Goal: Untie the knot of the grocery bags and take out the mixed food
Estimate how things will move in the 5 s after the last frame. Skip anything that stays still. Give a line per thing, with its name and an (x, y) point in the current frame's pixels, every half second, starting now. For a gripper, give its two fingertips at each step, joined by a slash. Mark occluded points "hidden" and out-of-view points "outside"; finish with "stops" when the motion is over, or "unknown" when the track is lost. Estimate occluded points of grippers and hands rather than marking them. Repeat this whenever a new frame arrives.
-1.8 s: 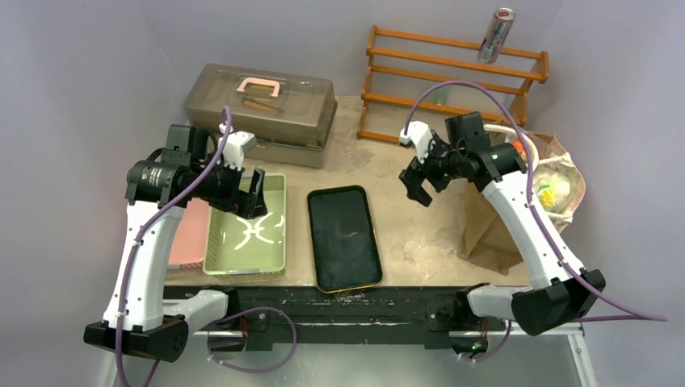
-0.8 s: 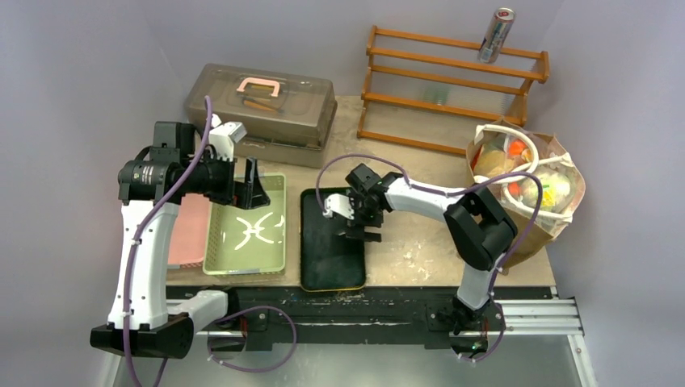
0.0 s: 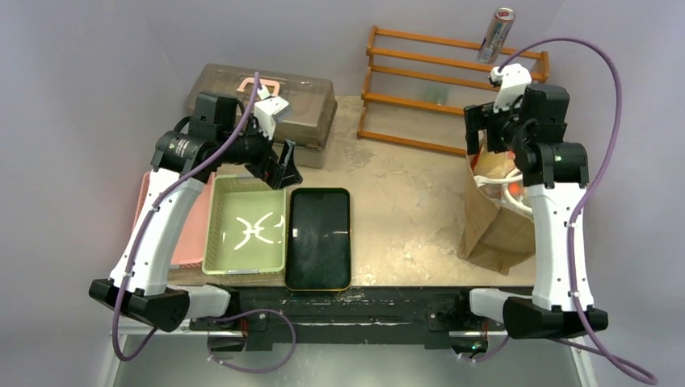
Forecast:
robot's left gripper: (279, 160)/(301, 178) (275, 168)/(297, 188) (275, 169)/(297, 189) (276, 170)/(298, 190) (278, 174)/(299, 192) stops
robot's right gripper: (465, 136)/(502, 128) (456, 165)/(485, 162) (523, 159)/(546, 165) (521, 156)/(542, 162) (527, 151)/(545, 156) (518, 140)/(535, 142) (515, 143)/(527, 144) (505, 154)/(511, 155) (502, 125)/(505, 125) (430, 136)/(446, 132) (499, 158)/(529, 152)

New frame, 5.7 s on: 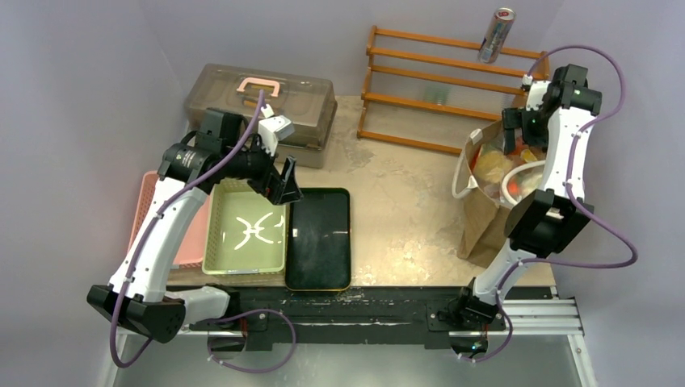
clear plastic bag of mixed food: (518, 174) (515, 172) (512, 170) (508, 151) (501, 123) (464, 97) (410, 139) (409, 230) (412, 263) (411, 263) (408, 232)
slice of bread: (491, 167) (488, 167) (485, 167) (486, 141) (479, 110) (442, 94) (391, 145) (388, 232) (392, 265) stops
robot's left gripper: (282, 179)/(302, 197) (283, 181)/(302, 199) (283, 181)/(303, 199) (288, 175)/(307, 193) (292, 176)/(311, 194) (294, 174)/(313, 190) (286, 163)/(306, 172) (304, 180)/(321, 195) (341, 172)/(354, 187) (335, 173)/(347, 192) (330, 170)/(343, 191)
robot's right gripper: (506, 152)/(540, 150) (497, 165)/(528, 165) (511, 152)/(511, 152) (523, 114)/(523, 114) (528, 78)/(528, 78) (479, 36)/(479, 36) (416, 100)/(416, 100) (409, 240)/(409, 240) (407, 205)/(421, 184) (406, 227)/(420, 212) (410, 218)/(410, 218)

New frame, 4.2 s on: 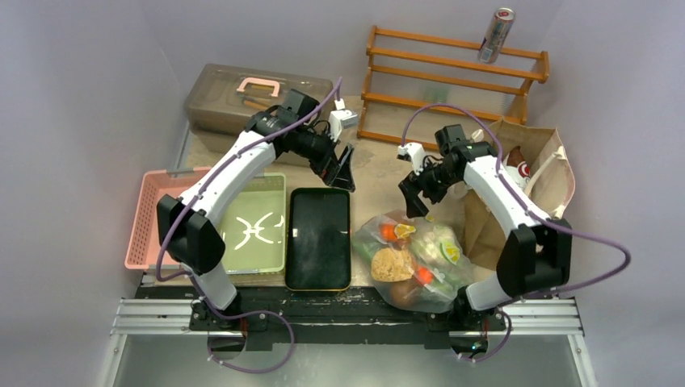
brown tote bag with white handles: (516, 197) (516, 197) (516, 197) (516, 197) (516, 197) (516, 197) (531, 194) (546, 191) stops
clear plastic bag of mixed food: (412, 263) (410, 264) (407, 188) (406, 214) (406, 225) (406, 224) (406, 222) (406, 220) (405, 221) (407, 219) (410, 218)
slice of bread: (392, 265) (392, 267) hidden (392, 244) (392, 244) (391, 245) (391, 245) (391, 244) (391, 242) stops
robot's left gripper: (342, 173)/(354, 189) (332, 169)/(344, 190) (324, 169)/(339, 189) (309, 169)/(325, 186) (347, 186)/(352, 205) (399, 215)/(398, 234) (403, 214)/(403, 235) (400, 218)/(401, 233) (399, 229)/(399, 229) (388, 226)/(388, 226) (360, 222)/(360, 233)
robot's right gripper: (407, 215)/(421, 199) (408, 233)/(411, 230) (414, 171)/(414, 171) (407, 230)/(417, 204) (421, 201)/(431, 185) (431, 216)/(440, 202) (476, 224)/(489, 206) (462, 204)/(476, 184) (427, 212)/(435, 189) (434, 202)/(434, 202) (449, 200)/(455, 191)

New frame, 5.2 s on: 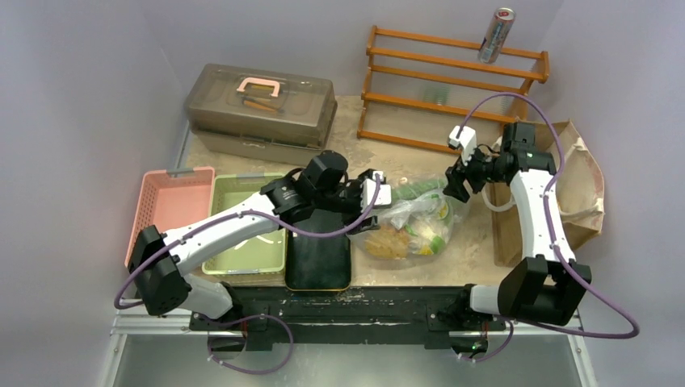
robot's left gripper: (380, 200)/(380, 226) (409, 215)/(409, 223) (378, 194)/(378, 194) (421, 192)/(420, 215) (376, 200)/(376, 200) (344, 220)/(344, 220) (356, 185)/(359, 220) (356, 211)/(370, 234) (376, 218)/(399, 227) (376, 199)/(400, 205) (386, 199)/(409, 205)
robot's right gripper: (442, 191)/(453, 174) (426, 200)/(429, 195) (447, 179)/(447, 179) (442, 177)/(442, 177) (445, 178)/(445, 178) (447, 184)/(447, 184) (414, 185)/(430, 163) (416, 177)/(416, 177) (418, 165)/(418, 165) stops

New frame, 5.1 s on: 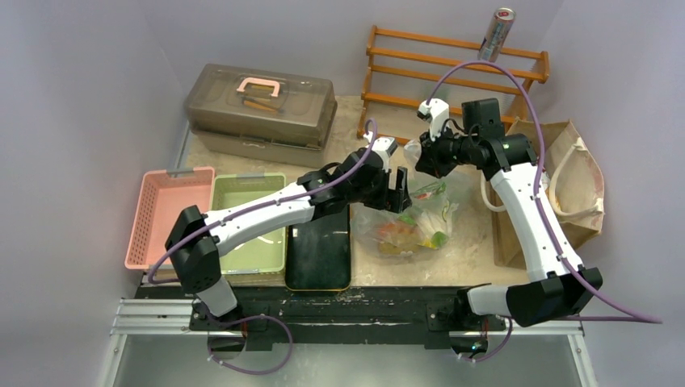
clear plastic bag of mixed food: (407, 212) (408, 212) (408, 212) (415, 182) (416, 186) (410, 208) stops
slice of bread: (398, 238) (398, 238) (398, 238) (379, 215) (383, 215) hidden hidden hidden hidden hidden hidden
robot's left gripper: (384, 196)/(409, 202) (378, 180)/(403, 189) (392, 183)/(411, 190) (406, 141)/(406, 141) (368, 234)/(368, 234) (346, 257)/(346, 280) (397, 182)/(397, 189) (391, 253)/(389, 259) (401, 216)/(400, 225) (404, 226)/(400, 240) (404, 232)/(404, 232)
robot's right gripper: (416, 168)/(416, 168) (417, 169)/(417, 169) (422, 167)/(422, 167) (455, 118)/(455, 118) (453, 155)/(453, 155) (447, 194)/(447, 194) (447, 207)/(447, 207) (446, 206)/(446, 206) (450, 218)/(450, 218) stops

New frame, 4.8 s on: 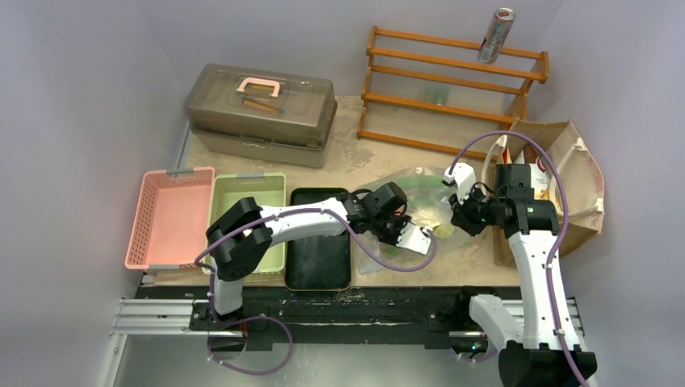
slice of bread: hidden (424, 195) (361, 201) hidden (326, 213) hidden hidden (324, 215) stops
robot's left gripper: (399, 237)/(398, 239) (420, 201)/(420, 201) (334, 173)/(334, 173) (328, 215)/(328, 215) (325, 208)/(324, 217) (325, 185)/(324, 207) (413, 215)/(409, 228) (404, 218)/(399, 234) (394, 207)/(390, 223) (399, 209)/(396, 221) (401, 204)/(399, 213)
robot's right gripper: (451, 221)/(451, 221) (452, 218)/(452, 218) (451, 217)/(451, 217) (451, 214)/(451, 214) (450, 213)/(450, 213) (450, 210)/(450, 210) (450, 202)/(450, 202) (448, 204)/(448, 204) stops

